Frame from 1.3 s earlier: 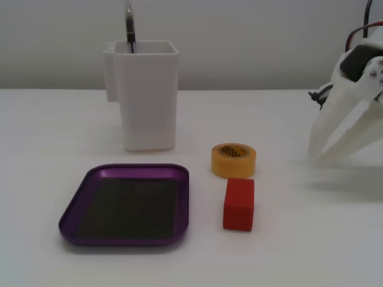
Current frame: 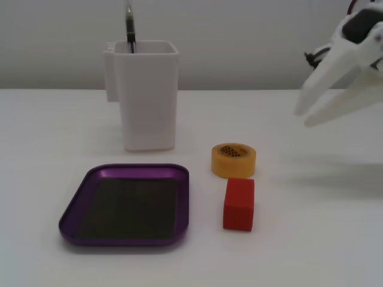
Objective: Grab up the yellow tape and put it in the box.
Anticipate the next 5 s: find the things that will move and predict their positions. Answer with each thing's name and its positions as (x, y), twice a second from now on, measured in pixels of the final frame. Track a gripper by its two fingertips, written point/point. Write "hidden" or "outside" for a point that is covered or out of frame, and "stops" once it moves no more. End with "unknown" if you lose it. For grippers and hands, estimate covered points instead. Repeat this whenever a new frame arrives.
yellow tape roll: (233, 161) (233, 161) (233, 161) (234, 141) (234, 82) (217, 45) (181, 98) (144, 151) (121, 183) stops
white robot gripper: (297, 114)/(306, 124) (271, 134)/(288, 143) (244, 154)/(270, 161) (237, 143)/(260, 151) (241, 85)/(258, 99) (229, 47)/(247, 64) (195, 91)/(217, 104) (160, 136)/(187, 144) (139, 163)/(169, 168) outside (285, 78)/(309, 90)

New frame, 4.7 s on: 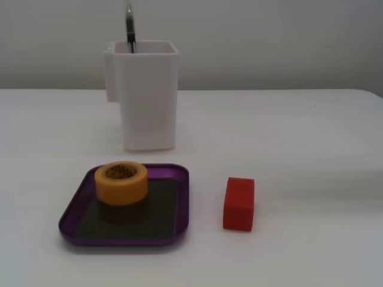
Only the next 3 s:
white robot gripper: outside (285, 78)/(309, 90) (287, 134)/(305, 151) (291, 136)/(304, 150) (295, 138)/(303, 149) stops

